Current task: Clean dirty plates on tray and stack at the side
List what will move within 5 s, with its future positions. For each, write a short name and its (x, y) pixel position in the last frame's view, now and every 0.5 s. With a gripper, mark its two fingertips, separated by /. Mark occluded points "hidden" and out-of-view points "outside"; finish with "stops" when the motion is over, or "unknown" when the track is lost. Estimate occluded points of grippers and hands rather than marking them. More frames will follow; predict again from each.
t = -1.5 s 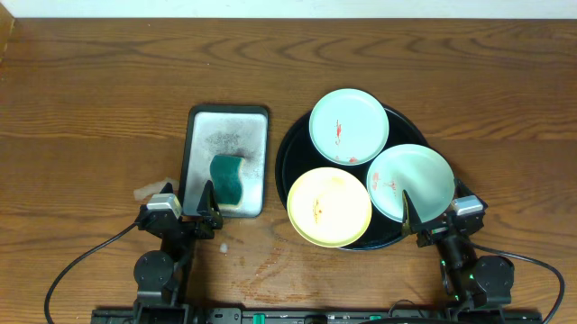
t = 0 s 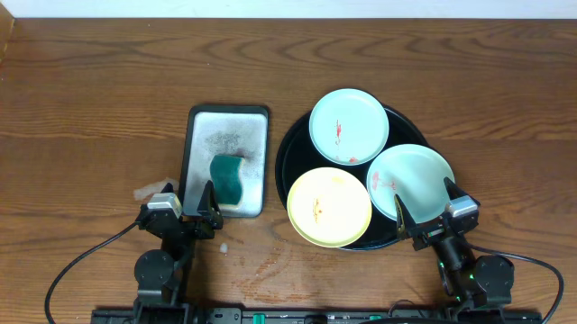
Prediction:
robot's left gripper: (172, 186)/(209, 184) (172, 186)/(209, 184) (172, 186)/(209, 184) (173, 174)/(214, 179) (169, 154)/(212, 151) (189, 167)/(227, 161) (190, 174)/(222, 166) (217, 182)/(231, 180) (221, 184)/(223, 184) (219, 169)/(221, 168) (229, 173)/(231, 172)
robot's right gripper: (397, 196)/(442, 180) (397, 196)/(442, 180) (398, 194)/(443, 178) (396, 196)/(441, 175) (399, 136)/(444, 124) (386, 145)/(425, 144) (365, 178)/(396, 176) (364, 185)/(396, 185) (365, 199)/(395, 198) (359, 219)/(376, 218) (359, 198)/(359, 198)

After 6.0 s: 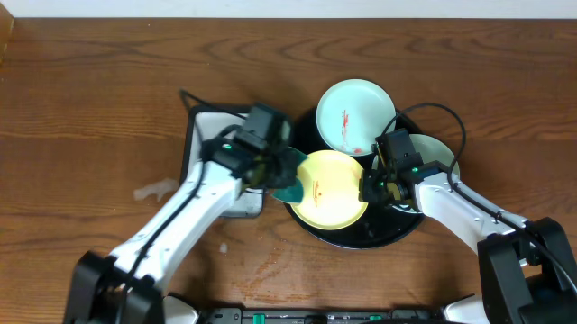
green and yellow sponge: (288, 176) (304, 181) (309, 183) (336, 184) (343, 192) (310, 181) (332, 179) (317, 171) (301, 163) (252, 158) (233, 179)
yellow plate: (328, 190) (328, 190) (327, 190) (329, 191) (330, 192) (329, 191) (329, 191) (330, 191) (330, 192) (337, 198) (349, 180)
robot's left gripper: (291, 174)/(294, 174) (322, 186)/(324, 186) (300, 183)/(302, 183) (338, 182)/(340, 182) (344, 194)/(346, 194) (297, 177)/(299, 177) (341, 182)/(343, 182) (338, 195)/(340, 195) (295, 160)/(297, 160) (245, 146)/(248, 146) (211, 164)/(234, 157)
robot's right gripper: (367, 190)/(367, 190) (367, 190)/(367, 190) (367, 191)/(367, 191) (368, 191)/(368, 191) (368, 191)/(368, 191) (368, 191)/(368, 191) (369, 192)/(369, 192) (370, 192)/(370, 192) (370, 193)/(370, 193) (377, 199)/(377, 199) (386, 165)/(386, 165)

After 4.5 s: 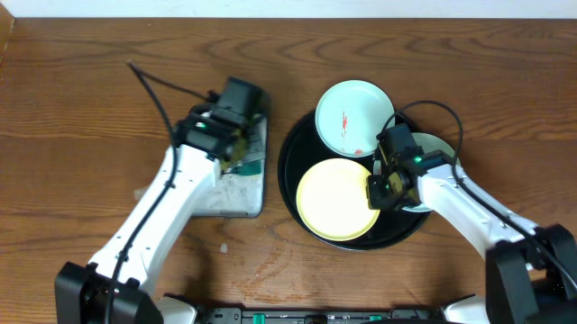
green and yellow sponge: (246, 157) (232, 181) stops
yellow plate: (338, 199) (350, 178) (341, 165) (339, 160) (339, 158) (340, 158) (342, 157) (352, 154) (362, 151) (395, 152) (462, 158)
robot's left gripper: (240, 149)/(242, 148) (211, 164)/(235, 157) (203, 155)/(238, 144) stops
robot's right gripper: (378, 199)/(378, 199) (385, 165)/(385, 165) (369, 157)/(369, 157) (369, 147)/(369, 147) (370, 147)/(370, 147) (370, 147)/(370, 147) (373, 146)/(373, 146) (373, 146)/(373, 146) (373, 146)/(373, 146) (440, 139)/(440, 139) (564, 160)/(564, 160)

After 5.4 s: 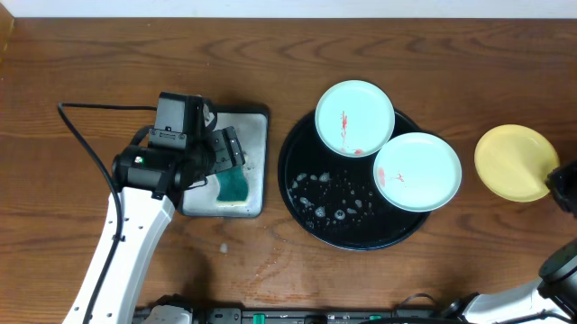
green and yellow sponge: (232, 181) (232, 181) (232, 181) (232, 181) (232, 181) (232, 181) (234, 182) (243, 178) (288, 181) (331, 195) (325, 198)
mint green plate: (417, 172) (417, 172) (423, 164) (389, 175) (355, 193) (345, 198) stops
robot's left gripper: (202, 155)/(239, 145) (202, 155)/(239, 145) (202, 155)/(239, 145) (202, 155)/(239, 145) (202, 155)/(239, 145) (208, 170)/(241, 161) (235, 183)/(237, 182) (230, 168)/(232, 168) (287, 181)/(289, 181) (338, 196)/(340, 196) (321, 201)/(323, 200)
robot's right gripper: (546, 178)/(554, 190) (473, 140)/(491, 149) (462, 171)/(462, 171) (429, 175)/(429, 175) (383, 193)/(388, 194) (382, 169)/(397, 167) (378, 175)/(390, 173) (386, 176)/(402, 175) (382, 194)/(384, 194) stops

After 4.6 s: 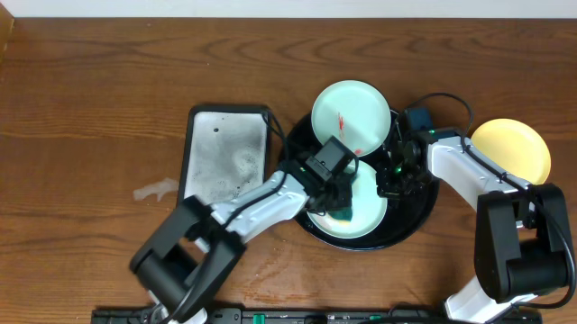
green and yellow sponge: (340, 198) (328, 198) (340, 198) (353, 198) (326, 194) (338, 184) (353, 198) (322, 187) (294, 160) (222, 173) (215, 189)
mint green plate: (345, 198) (344, 197) (344, 195) (343, 193) (341, 191) (342, 191) (344, 192) (342, 190) (352, 193) (370, 184) (371, 174)
mint green plate with red streak: (351, 119) (354, 119) (359, 118) (364, 117) (369, 118) (370, 117) (368, 117) (371, 118) (361, 117) stops
robot's left gripper: (343, 201)/(345, 201) (313, 197)/(315, 197) (332, 183)/(334, 183) (358, 200)/(360, 200) (313, 198)/(315, 198) (339, 184)/(341, 184) (360, 203)/(363, 203) (310, 188)/(312, 188) (280, 152)/(283, 151) (215, 171)/(220, 170) (199, 167)/(230, 158)
robot's right gripper: (382, 194)/(382, 194) (381, 196)/(381, 196) (380, 197)/(380, 197) (381, 196)/(381, 196) (380, 197)/(380, 197) (380, 197)/(380, 197) (382, 196)/(382, 196) (381, 197)/(381, 197) (392, 189)/(392, 189) (409, 177)/(409, 177) (408, 162)/(408, 162)

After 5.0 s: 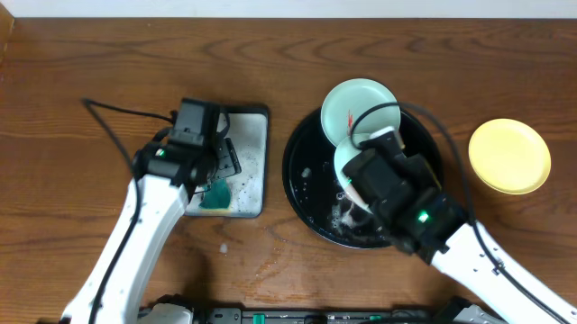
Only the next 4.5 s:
mint green plate: (371, 174) (369, 170) (366, 166) (365, 165) (365, 165) (366, 165) (366, 166) (367, 166) (388, 158) (475, 159)
robot's right gripper: (408, 162)/(408, 162) (400, 158)/(400, 158) (399, 157)/(399, 157) (399, 157)/(399, 157) (399, 157)/(399, 157) (400, 158)/(400, 158) (400, 158)/(400, 158) (400, 158)/(400, 158) (427, 153)/(427, 153) (540, 186)/(540, 186)

